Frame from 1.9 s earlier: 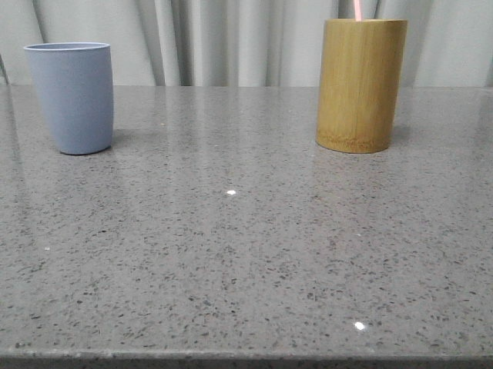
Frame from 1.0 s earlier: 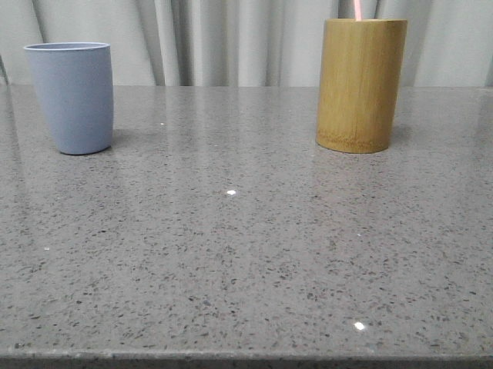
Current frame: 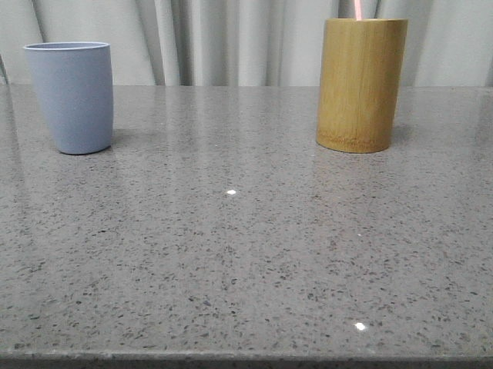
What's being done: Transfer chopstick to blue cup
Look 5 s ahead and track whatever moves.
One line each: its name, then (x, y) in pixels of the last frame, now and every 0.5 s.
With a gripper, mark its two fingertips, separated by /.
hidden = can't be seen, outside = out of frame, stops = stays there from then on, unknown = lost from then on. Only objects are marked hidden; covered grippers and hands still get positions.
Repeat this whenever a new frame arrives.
blue cup: (75, 97) (75, 97) (75, 97) (75, 97) (75, 97) (75, 97) (75, 97) (82, 87) (98, 61) (147, 55) (185, 71)
black gripper: outside outside outside outside outside outside (8, 38)/(47, 34) (26, 60)/(61, 55) (47, 36)/(64, 31) (101, 34)/(108, 30) (142, 53)/(150, 50)

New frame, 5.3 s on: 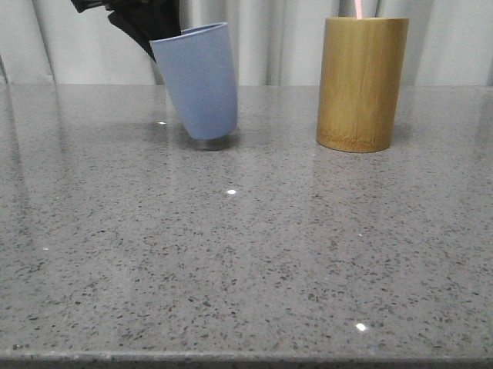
blue cup: (199, 80) (197, 93) stops
black gripper: (157, 62)/(166, 59) (158, 70)/(179, 66) outside outside outside outside outside outside outside outside outside

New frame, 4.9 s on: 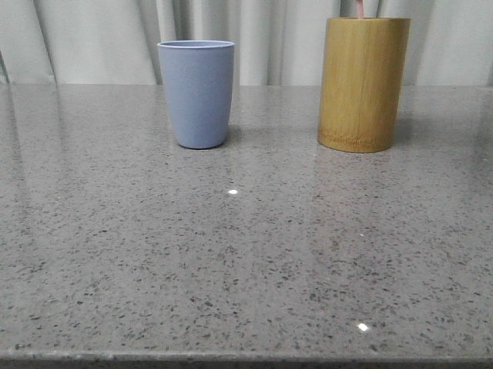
pink chopstick: (360, 15) (361, 12) (361, 9) (360, 3) hidden (207, 14) (198, 22) (195, 23) (181, 25) stops

